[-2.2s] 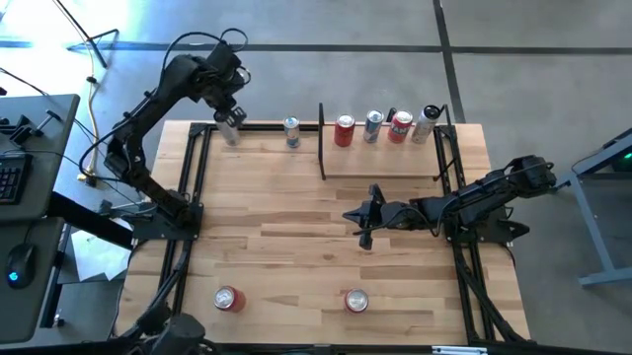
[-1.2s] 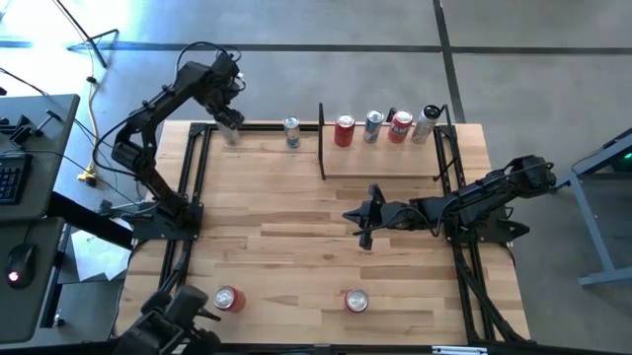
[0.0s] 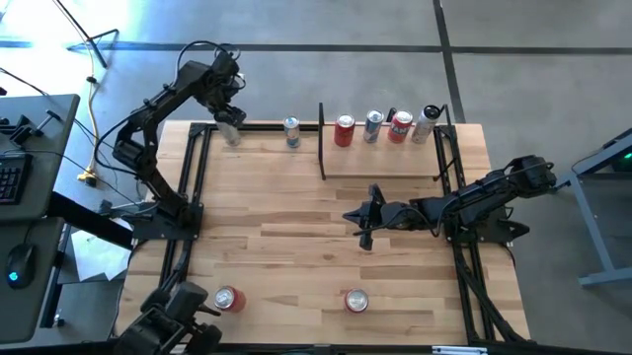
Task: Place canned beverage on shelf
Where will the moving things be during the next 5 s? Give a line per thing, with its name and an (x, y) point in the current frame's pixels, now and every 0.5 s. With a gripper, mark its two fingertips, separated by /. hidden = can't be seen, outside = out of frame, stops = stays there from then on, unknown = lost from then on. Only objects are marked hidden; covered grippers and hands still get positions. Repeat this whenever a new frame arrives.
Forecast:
clear bottle with black cap: (227, 129) (227, 129) (228, 131) (238, 136) (246, 140) hidden hidden hidden hidden (280, 233) hidden
robot's left gripper: (215, 108)/(230, 120) (216, 110)/(231, 121) (216, 117)/(231, 128) (219, 120)/(230, 129) (246, 139)/(251, 152) (275, 202)/(266, 217) (281, 231)/(268, 241) (282, 220)/(269, 234) (278, 222)/(265, 237) (281, 217)/(268, 236) (276, 214)/(263, 233)

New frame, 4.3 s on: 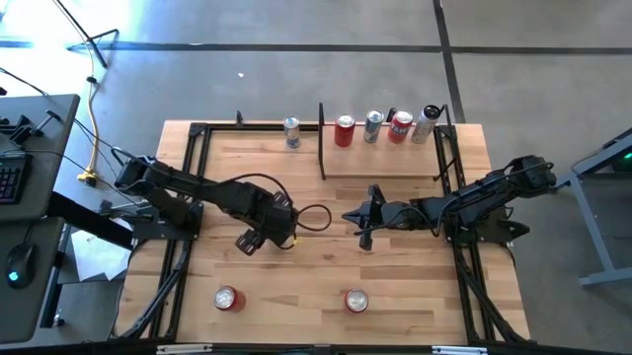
clear bottle with black cap: (280, 233) hidden hidden hidden hidden (275, 234) (277, 227) (278, 220) (279, 217) stops
robot's left gripper: (279, 220)/(266, 237) (279, 218)/(266, 236) (263, 206)/(258, 224) (241, 218)/(241, 220) (260, 208)/(260, 208) (269, 205)/(269, 205) (270, 206)/(270, 206) (269, 211)/(269, 211) (268, 219)/(268, 219) (268, 195)/(268, 195) (270, 196)/(270, 196)
robot's right gripper: (341, 216)/(341, 216) (341, 216)/(341, 216) (341, 216)/(341, 216) (341, 217)/(341, 217) (324, 230)/(324, 230) (280, 253)/(280, 253) (272, 245)/(272, 245) (284, 227)/(284, 227) (299, 218)/(299, 218) (280, 230)/(280, 230) (275, 226)/(275, 226)

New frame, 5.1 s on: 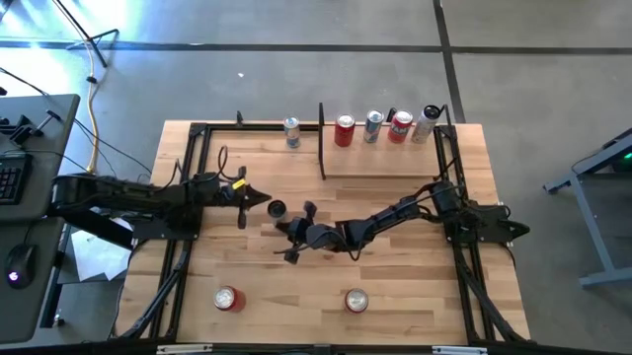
clear bottle with black cap: (279, 215) (283, 209) (285, 206) (285, 205) stops
robot's left gripper: (272, 198)/(272, 198) (275, 207)/(275, 207) (274, 217)/(274, 217) (275, 197)/(275, 197) (278, 188)/(278, 188) (283, 186)/(283, 186) (287, 190)/(287, 190) (288, 200)/(288, 200) (281, 205)/(281, 205) stops
robot's right gripper: (276, 225)/(276, 225) (282, 222)/(282, 222) (306, 200)/(306, 200) (303, 215)/(303, 215) (289, 218)/(289, 218) (280, 224)/(280, 224) (278, 216)/(278, 216) (289, 215)/(289, 215) (301, 202)/(301, 202) (315, 196)/(315, 196) (305, 209)/(307, 201)

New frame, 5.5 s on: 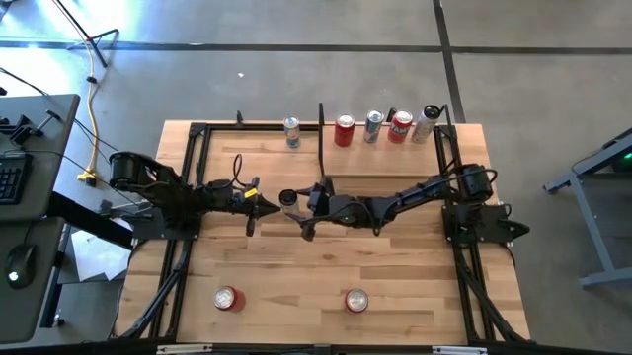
clear bottle with black cap: (290, 204) (290, 202) (289, 202) (289, 202) (288, 202) (289, 203) (305, 209) (372, 189) (423, 163) (422, 155) (421, 148)
robot's right gripper: (286, 211)/(293, 192) (283, 204)/(292, 185) (282, 201)/(292, 183) (277, 204)/(285, 185) (276, 199)/(283, 185) (277, 200)/(283, 186) (294, 209)/(299, 192) (360, 188)/(368, 172) (415, 157)/(424, 143) (419, 146)/(430, 135) (414, 140)/(425, 129)

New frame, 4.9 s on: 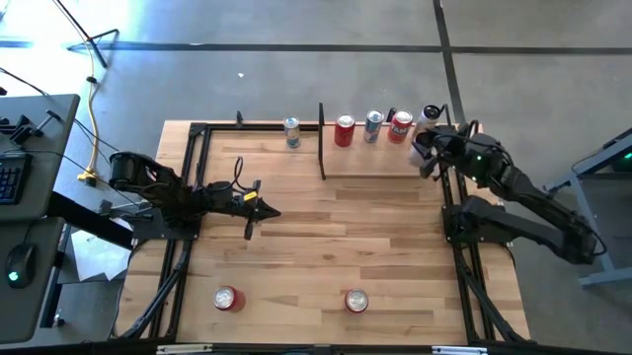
robot's right gripper: (414, 140)/(425, 129) (411, 135)/(422, 126) (408, 135)/(422, 125) (409, 134)/(422, 125) (411, 125)/(426, 116) (409, 134)/(410, 133) (403, 154)/(403, 154) (414, 147)/(414, 147) (419, 146)/(419, 146) (421, 142)/(421, 142) (406, 145)/(406, 145)

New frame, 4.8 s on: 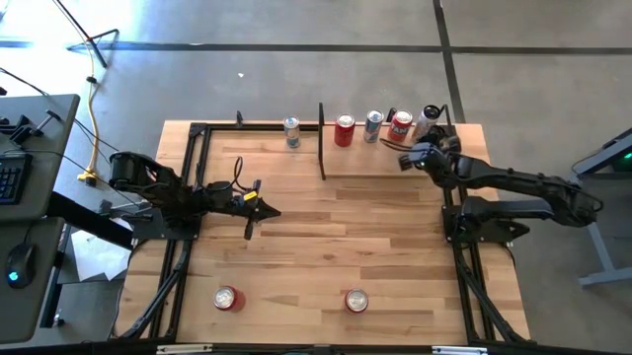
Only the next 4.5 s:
robot's right gripper: (420, 139)/(420, 139) (373, 181)/(373, 181) (368, 236)/(368, 236) (365, 294)/(367, 289) (352, 315)/(364, 293) (354, 301)/(368, 282) (350, 307)/(364, 288) (350, 311)/(362, 291) (346, 306)/(358, 290) (356, 284)/(366, 267)

